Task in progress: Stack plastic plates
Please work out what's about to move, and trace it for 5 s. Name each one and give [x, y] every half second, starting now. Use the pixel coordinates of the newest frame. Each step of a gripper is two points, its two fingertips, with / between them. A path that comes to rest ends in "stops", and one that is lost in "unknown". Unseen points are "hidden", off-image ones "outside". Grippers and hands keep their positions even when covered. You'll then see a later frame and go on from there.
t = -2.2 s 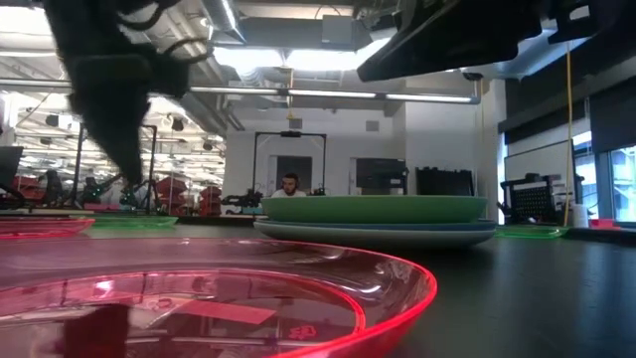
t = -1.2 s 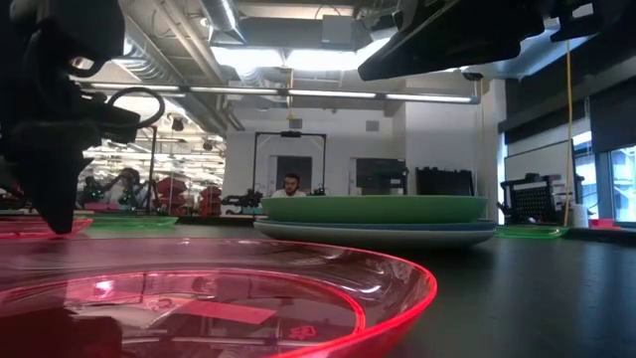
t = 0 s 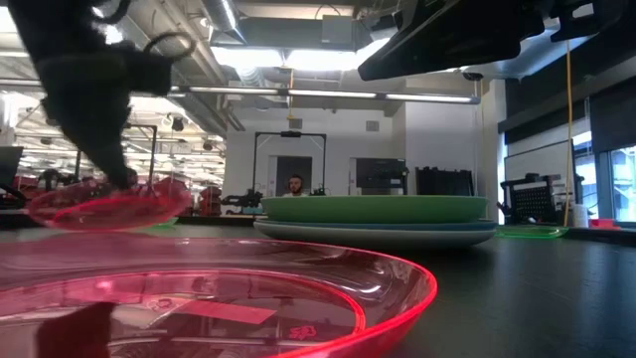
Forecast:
translucent pink plate: [108, 205] [244, 140] [298, 92] [353, 123] [375, 161] [383, 184] hidden hidden hidden hidden hidden
translucent green plate: [526, 232] [526, 232] [526, 232] [526, 232] [526, 232] [526, 232] [526, 232] [526, 232] [526, 232] [526, 232] [484, 210]
left gripper: [124, 190]/[130, 186] [223, 104]/[228, 99] [278, 63]/[282, 57] [336, 105]/[340, 99] [357, 134]/[363, 127] [356, 139]/[362, 130] [333, 111]/[339, 98] stops
right gripper: [363, 80]/[358, 71] [363, 80]/[358, 71] [357, 74]/[352, 65] outside outside [502, 103]/[497, 84] [488, 169]/[494, 126] [491, 217]/[480, 174] [492, 223]/[476, 180] [494, 233]/[482, 206] [465, 200]/[458, 187]

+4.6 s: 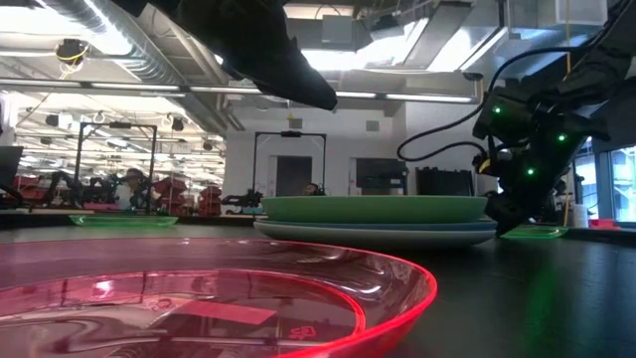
translucent green plate: [526, 232] [473, 204] [427, 154] [400, 153] hidden hidden hidden hidden hidden hidden hidden
translucent green plate: [123, 221] [123, 221] [123, 221] [123, 221] [123, 221] [123, 221] [123, 221] [125, 218] [179, 194] [261, 159] [311, 133]
translucent pink plate: [181, 302] [181, 302] [181, 302] [181, 302] [181, 302] [181, 302] [173, 301] [167, 299] stops
left gripper: [331, 109]/[337, 99] [331, 109]/[337, 99] [332, 110]/[337, 99] [309, 97]/[316, 85] [254, 124]/[255, 112] [188, 183]/[179, 175] [151, 220]/[144, 214] [146, 229]/[142, 224] [193, 195]/[192, 190] [262, 140]/[266, 134] [301, 104]/[306, 97]
right gripper: [495, 235]/[484, 212] [457, 191]/[452, 181] [426, 130]/[423, 125] [410, 130]/[406, 124] [404, 152]/[399, 145] [399, 156]/[394, 149] [397, 157]/[392, 150] [399, 158]/[391, 150] [396, 148]/[387, 140] [395, 126]/[386, 121] [422, 85]/[416, 78]

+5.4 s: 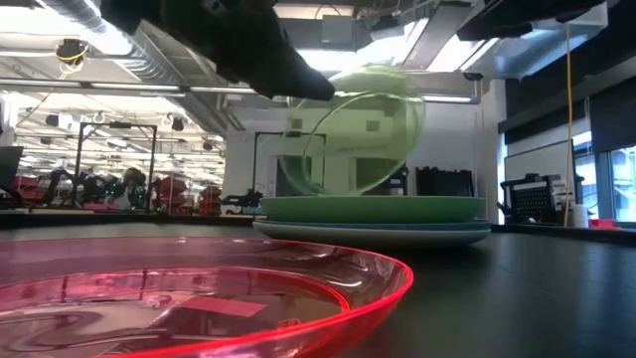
translucent green plate: [352, 133] [369, 136] [386, 164] hidden hidden hidden hidden hidden hidden hidden hidden
translucent pink plate: [167, 299] [167, 299] [167, 299] [167, 299] [167, 299] [178, 304] [225, 268] [296, 205] [367, 142] [386, 164] [384, 184]
left gripper: [330, 99]/[335, 91] [349, 107]/[354, 98] [367, 147]/[372, 138] [327, 148]/[333, 127] [233, 190]/[229, 139] [206, 238]/[214, 216] [226, 226]/[237, 216] [276, 174]/[284, 166] [327, 123]/[331, 116] [341, 142]/[285, 142] [325, 131]/[258, 130]
right gripper: [463, 41]/[456, 34] [457, 45]/[453, 38] [456, 43]/[451, 36] [456, 43]/[451, 36] [456, 42]/[450, 35] [456, 42]/[450, 35] [455, 41]/[449, 34] [453, 40]/[448, 34] [451, 39]/[446, 33] [449, 40]/[444, 34] [447, 44]/[442, 38]

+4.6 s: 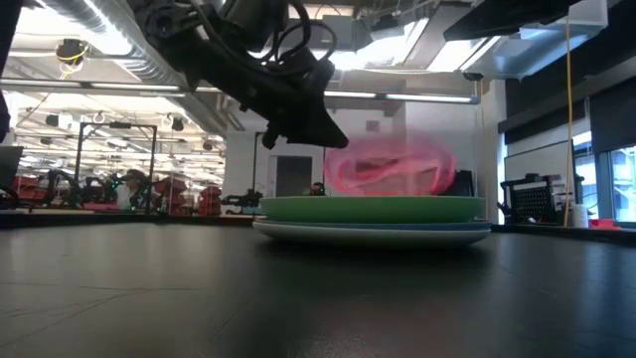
translucent pink plate: [390, 170] [382, 188] [380, 195] stops
left gripper: [345, 146]/[268, 147] [320, 127]/[256, 125] [263, 108]/[210, 113] [211, 96]/[163, 116] [186, 89]/[141, 125] [171, 91]/[125, 125] stops
right gripper: [448, 41]/[443, 35] [447, 45]/[442, 39] [451, 66]/[444, 59] [458, 100]/[453, 93] [479, 93]/[517, 111] [505, 83]/[542, 131] [513, 84]/[539, 134] stops

